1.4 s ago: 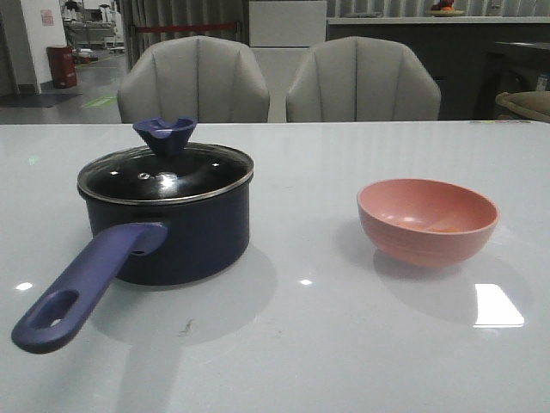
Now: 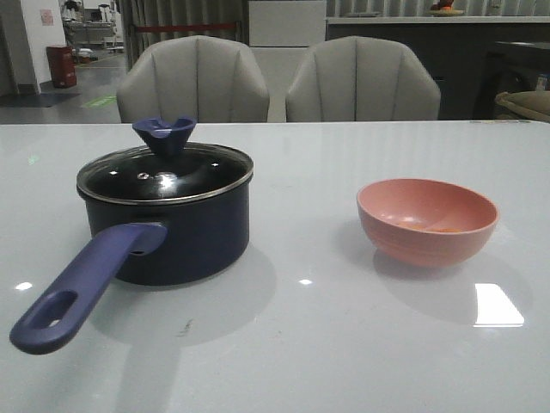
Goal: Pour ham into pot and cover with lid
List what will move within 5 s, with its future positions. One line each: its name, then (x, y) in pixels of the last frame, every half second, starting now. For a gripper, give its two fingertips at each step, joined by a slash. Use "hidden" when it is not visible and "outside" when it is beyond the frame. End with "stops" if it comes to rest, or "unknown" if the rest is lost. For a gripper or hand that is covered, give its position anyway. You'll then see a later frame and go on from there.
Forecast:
glass lid with blue knob: (165, 167) (165, 167) (165, 167) (165, 167) (165, 167) (165, 167) (165, 167) (165, 167) (165, 167) (165, 167) (157, 142)
left gripper: outside outside outside outside outside outside (121, 91)/(195, 97) (127, 113)/(201, 118) (132, 133)/(206, 138) (135, 146)/(205, 150) (127, 120)/(199, 124)

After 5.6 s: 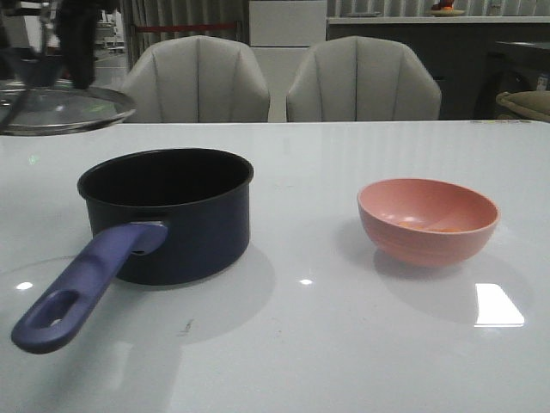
glass lid with blue knob: (52, 103) hidden (3, 247) stops

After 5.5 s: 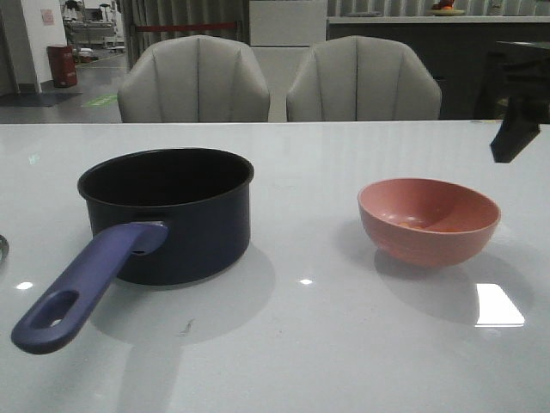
pink bowl: (428, 222) (428, 222) (410, 192) (322, 141) (234, 90) (175, 67) (156, 84) (142, 81) (145, 79) (257, 105) (360, 161)
ham slices: (431, 231) (431, 231) hidden hidden hidden (186, 115) (178, 151) hidden hidden hidden hidden
right gripper: (499, 160)/(548, 163) (452, 212)/(507, 218) (452, 190)/(475, 194) (351, 134)/(370, 133) (249, 78)/(264, 72) (188, 66)/(201, 58) (184, 117)/(197, 112) (173, 121)/(188, 120) (165, 88)/(180, 83) (291, 98)/(311, 94) (401, 152)/(425, 150)

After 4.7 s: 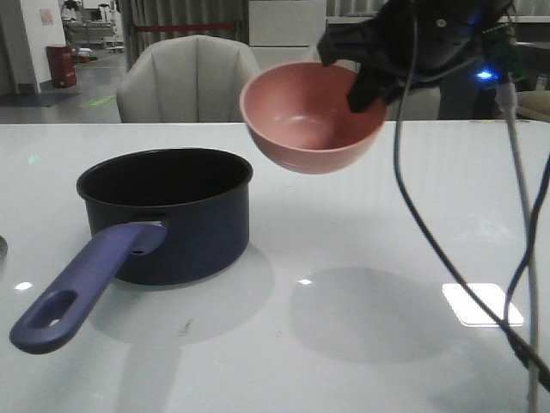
pink bowl: (313, 117) (392, 191) (423, 222) stops
right gripper: (355, 108)/(378, 104) (432, 183)/(457, 182) outside outside outside outside outside outside outside outside outside

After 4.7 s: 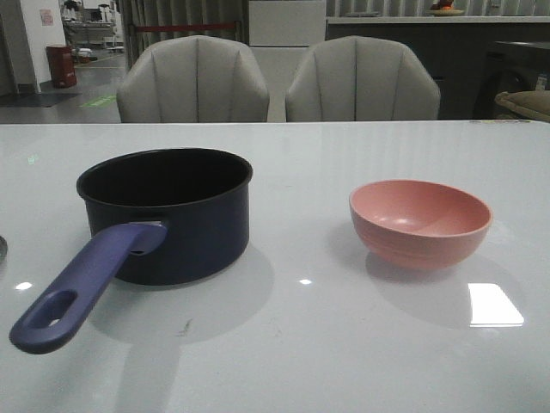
glass lid with blue knob: (3, 247) (3, 247) (3, 247) (3, 230) (3, 212) (17, 179) (85, 114) (157, 145) (160, 163) (162, 166) (163, 168)
left gripper: outside outside outside outside outside outside (50, 93)/(117, 96) (130, 124)/(192, 129) (134, 142)/(196, 146) (138, 144)/(202, 149) (142, 116)/(205, 122)

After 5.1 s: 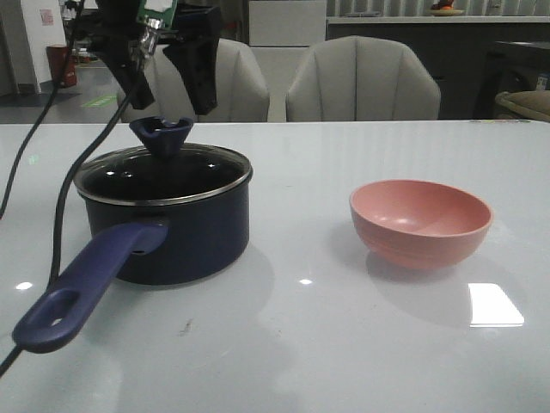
left gripper: (143, 107)/(205, 113) (69, 20)/(139, 22) outside outside outside outside outside outside outside outside outside

